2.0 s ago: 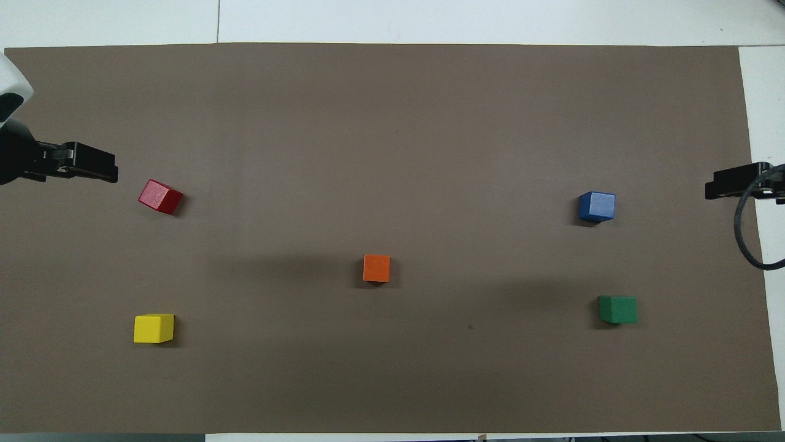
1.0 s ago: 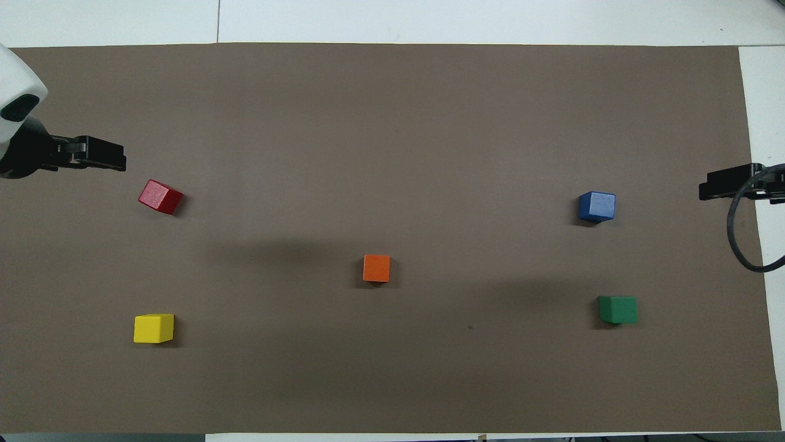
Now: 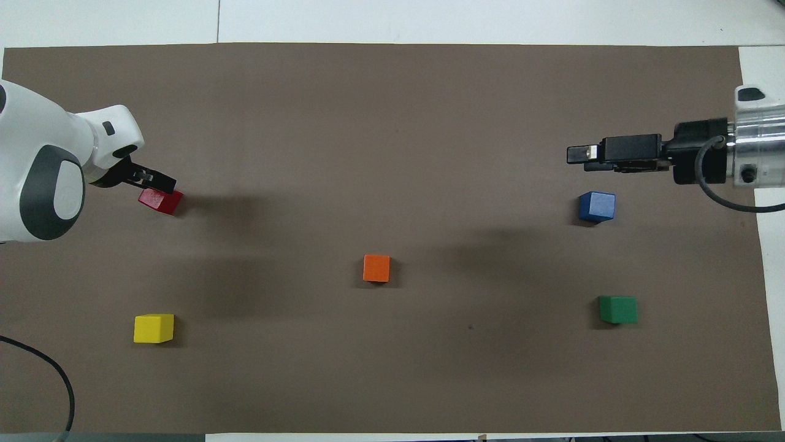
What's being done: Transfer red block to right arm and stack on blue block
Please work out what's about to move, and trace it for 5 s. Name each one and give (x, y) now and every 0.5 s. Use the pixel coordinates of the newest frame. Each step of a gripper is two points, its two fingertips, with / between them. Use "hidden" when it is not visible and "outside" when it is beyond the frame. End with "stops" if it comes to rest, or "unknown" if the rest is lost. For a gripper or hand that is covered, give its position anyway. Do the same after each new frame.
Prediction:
red block: (161, 196) (161, 196) (159, 196) (151, 195) (173, 216) (256, 247) (320, 207) (354, 194) (378, 204) (393, 195) (399, 195)
robot's left gripper: (168, 186)/(124, 173) (176, 198)/(136, 185) (185, 201)/(146, 189) (176, 202)/(154, 195) (176, 200)/(149, 207) (286, 245)/(258, 276) (330, 171)/(327, 213) (369, 177)/(372, 217) (389, 182)/(393, 221) (405, 171)/(413, 207) (415, 176)/(425, 211)
robot's right gripper: (584, 164)/(568, 156) (520, 185)/(544, 171) (463, 206)/(505, 184) (427, 200)/(472, 175) (412, 196)/(455, 172) (390, 200)/(429, 179) (386, 202)/(423, 183) (386, 200)/(422, 180) (386, 199)/(422, 179) (386, 199)/(421, 179) (381, 195)/(403, 182)

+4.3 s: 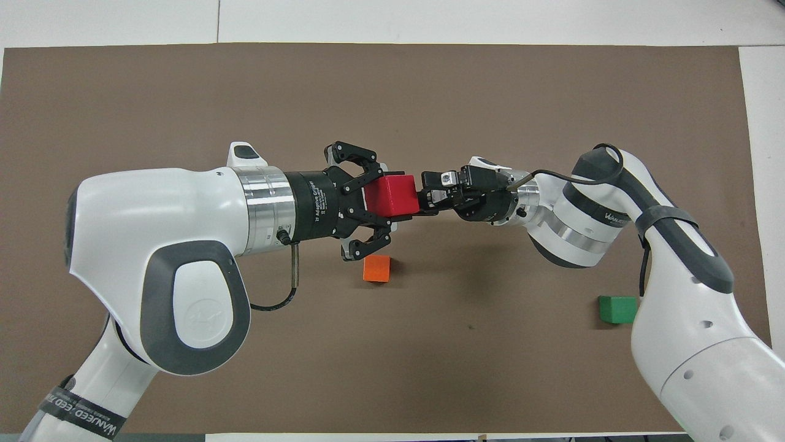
red block: (391, 195) (397, 195) (403, 195) (405, 192) (421, 161) (499, 144) (571, 150) (636, 156) (631, 165) (617, 176) (612, 183)
robot's left gripper: (400, 173)/(406, 211) (416, 176)/(425, 211) (414, 175)/(424, 210) (408, 171)/(419, 217) (302, 157)/(306, 227) (205, 138)/(193, 201) (134, 161)/(88, 202) (97, 194)/(26, 209) (123, 213)/(52, 222) (121, 208)/(49, 217) (118, 207)/(45, 212)
robot's right gripper: (386, 199)/(422, 179) (382, 199)/(412, 181) (380, 194)/(402, 181) (376, 190)/(397, 176) (384, 153)/(398, 131) (492, 144)/(492, 119) (575, 159)/(557, 142) (643, 153)/(614, 147) (641, 166)/(611, 161) (628, 173)/(600, 165) (622, 183)/(595, 175)

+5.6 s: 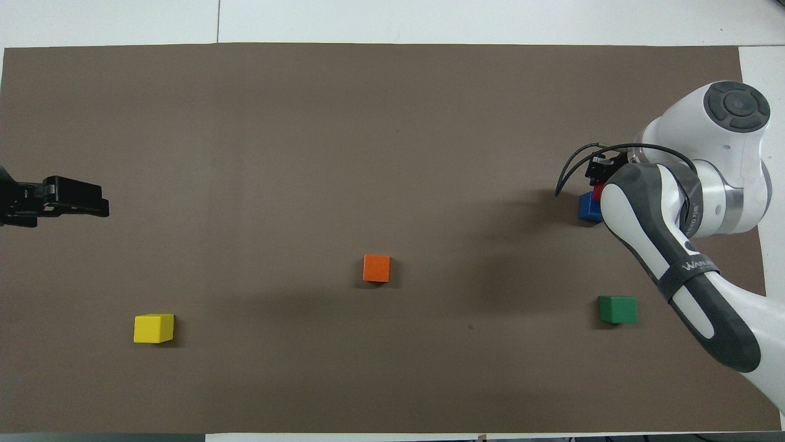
red block: (612, 189) (610, 196) (606, 204) stops
robot's left gripper: (101, 205)/(33, 215) (100, 203)/(31, 210) (101, 196)/(32, 202) stops
robot's right gripper: (622, 190)/(595, 181) (622, 196)/(594, 188) (618, 199)/(591, 191) (618, 201)/(591, 193) (622, 201)/(589, 192) (624, 201)/(588, 190) (624, 201)/(588, 190) (625, 197)/(588, 187) (625, 188)/(588, 179) (634, 164)/(589, 152) (685, 178)/(625, 171)

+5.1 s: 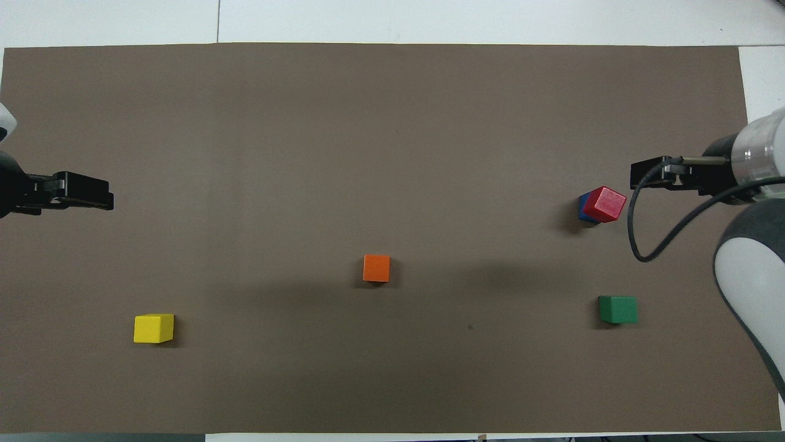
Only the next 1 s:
robot's right gripper: (697, 186)/(634, 180) (759, 208)/(688, 207) (759, 207)/(688, 205)

